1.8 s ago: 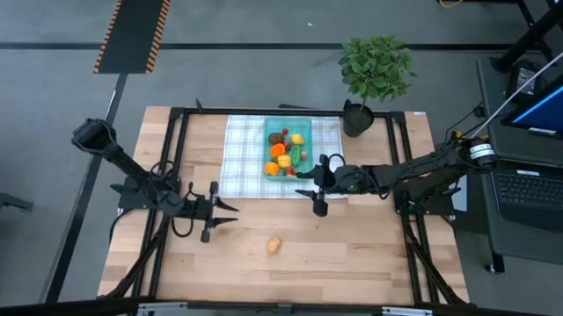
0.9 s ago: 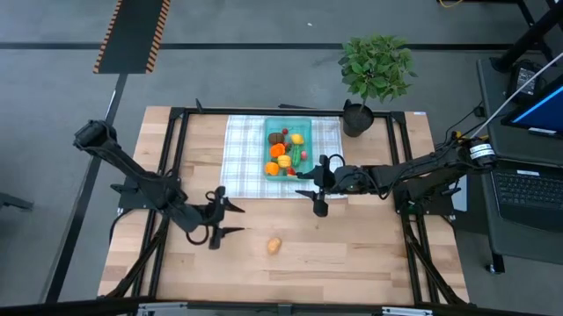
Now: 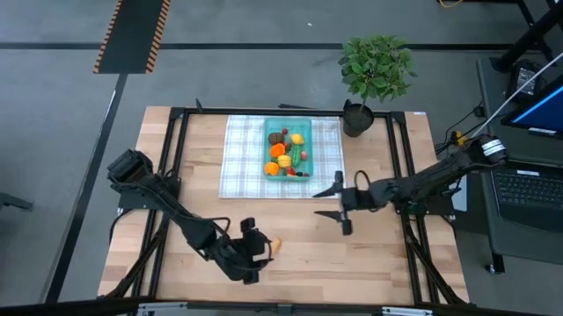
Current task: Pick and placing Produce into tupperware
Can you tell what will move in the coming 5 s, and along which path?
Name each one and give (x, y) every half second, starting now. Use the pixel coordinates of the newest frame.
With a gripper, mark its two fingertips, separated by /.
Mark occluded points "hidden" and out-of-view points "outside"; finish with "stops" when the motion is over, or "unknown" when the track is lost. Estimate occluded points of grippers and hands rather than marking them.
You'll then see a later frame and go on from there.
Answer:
robot's left gripper: (272, 242)/(273, 258) (275, 236)/(280, 249) (272, 233)/(279, 245) (271, 240)/(278, 252) (278, 249)/(283, 263) (270, 239)/(278, 251) (273, 240)/(280, 252) (275, 236)/(282, 248) (276, 239)/(284, 251) (286, 241)/(293, 254) (287, 238)/(294, 251)
robot's right gripper: (314, 212)/(312, 197) (331, 220)/(328, 206) (333, 225)/(329, 211) stops

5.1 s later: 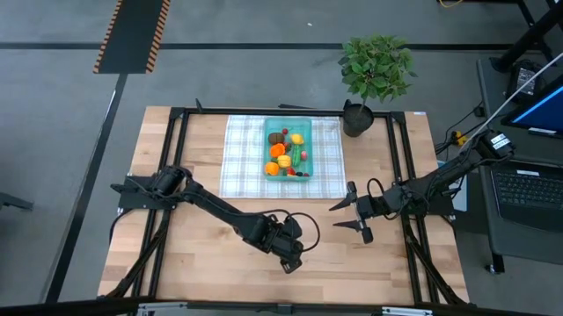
tan potato: hidden hidden hidden hidden hidden hidden hidden hidden (281, 255) (284, 255) (284, 243)
robot's left gripper: (288, 238)/(294, 251) (287, 236)/(294, 249) (285, 239)/(292, 251) (281, 242)/(288, 255) (279, 242)/(286, 254) (279, 244)/(283, 252) (278, 245)/(282, 254) (284, 232)/(286, 242) (289, 228)/(291, 238) (298, 253)/(298, 264) (288, 237)/(288, 247)

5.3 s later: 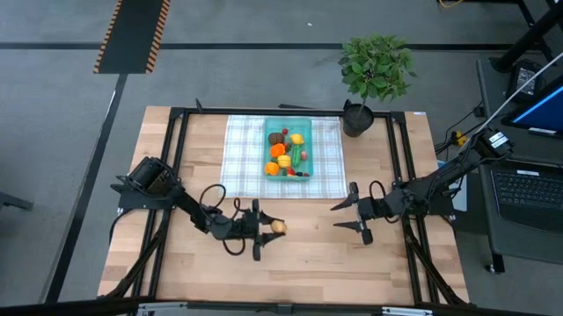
tan potato: (279, 226) (276, 198) (278, 184) (285, 165) (282, 155) (288, 146) (288, 141) (288, 137) (290, 137) hidden hidden
robot's left gripper: (284, 223)/(285, 233) (280, 194)/(284, 202) (280, 179)/(285, 186) (288, 163)/(293, 170) (286, 154)/(290, 161) (291, 143)/(293, 151) (290, 138)/(292, 146) (288, 134)/(291, 141) (292, 137)/(294, 144) (293, 141)/(294, 148) (290, 133)/(292, 143)
robot's right gripper: (334, 226)/(331, 212) (333, 222)/(330, 208) (331, 214)/(330, 200) (328, 204)/(329, 191) (326, 196)/(328, 183) stops

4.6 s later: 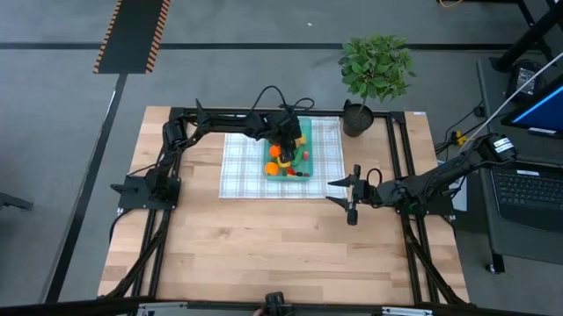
robot's left gripper: (293, 140)/(294, 148) (290, 134)/(293, 143) (301, 142)/(301, 152) (279, 162)/(278, 174) (246, 171)/(246, 183) (225, 171)/(223, 184) (225, 178)/(223, 190) stops
robot's right gripper: (326, 197)/(328, 184) (326, 197)/(328, 184) (326, 197)/(328, 184) (326, 201)/(327, 187) (326, 203)/(327, 189) (330, 195)/(331, 181) (357, 182)/(358, 168) (353, 185)/(355, 171) (353, 183)/(355, 170) (353, 183)/(355, 170) (355, 176)/(357, 163)

